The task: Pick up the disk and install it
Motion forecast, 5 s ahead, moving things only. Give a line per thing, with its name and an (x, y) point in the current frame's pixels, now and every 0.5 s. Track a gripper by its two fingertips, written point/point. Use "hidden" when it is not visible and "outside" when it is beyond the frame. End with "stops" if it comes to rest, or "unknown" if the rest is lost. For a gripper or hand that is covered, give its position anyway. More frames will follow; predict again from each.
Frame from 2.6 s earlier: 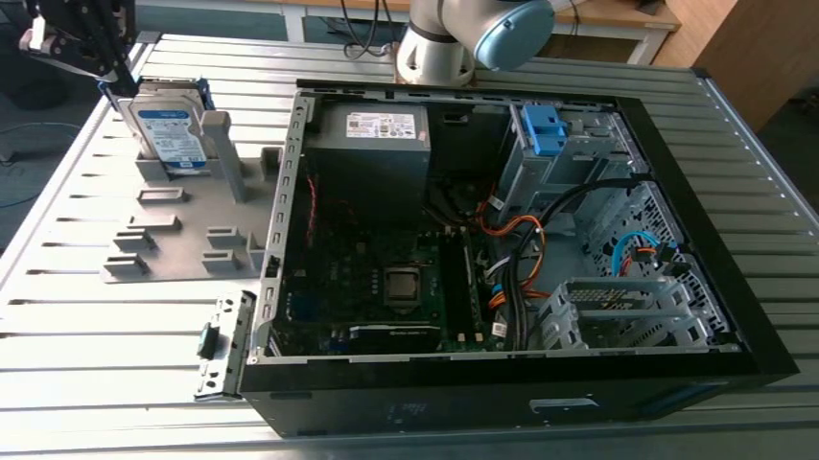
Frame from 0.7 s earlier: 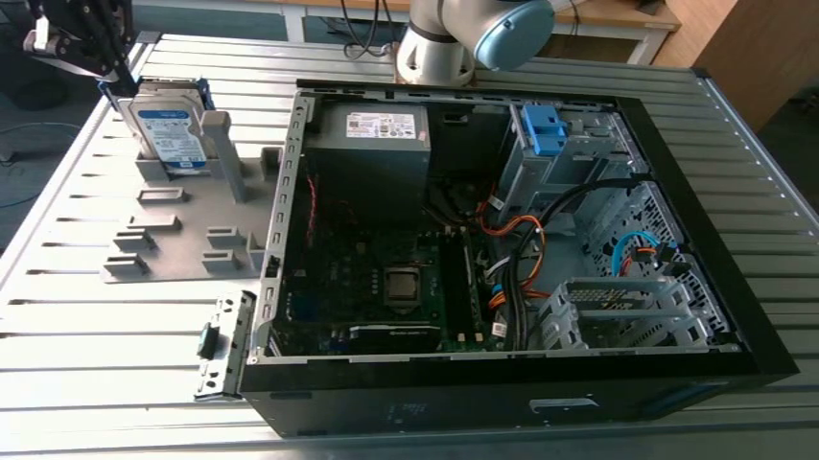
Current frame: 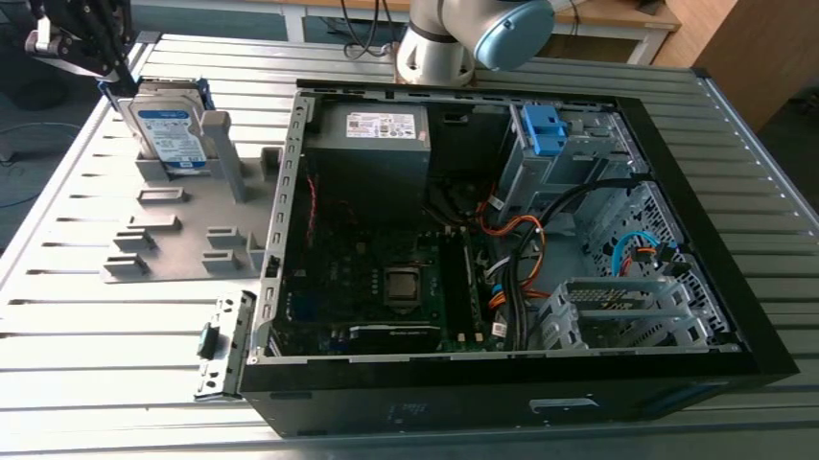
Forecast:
gripper: (127, 93)/(126, 93) (126, 93)/(126, 93) (126, 93)/(126, 93) (127, 93)/(126, 94) (131, 87)/(122, 100) (133, 81)/(118, 104) (133, 81)/(118, 104) (134, 81)/(119, 104) (135, 80)/(120, 102) stops

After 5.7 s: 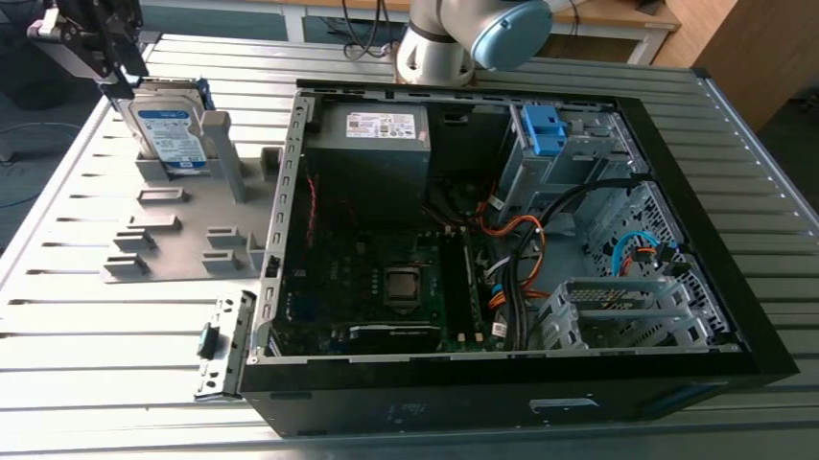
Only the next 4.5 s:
gripper: (139, 74)/(124, 96) (139, 73)/(125, 94) (140, 72)/(126, 93) (141, 71)/(127, 92) (143, 68)/(129, 89) (144, 66)/(130, 86) (145, 65)/(132, 85) stops

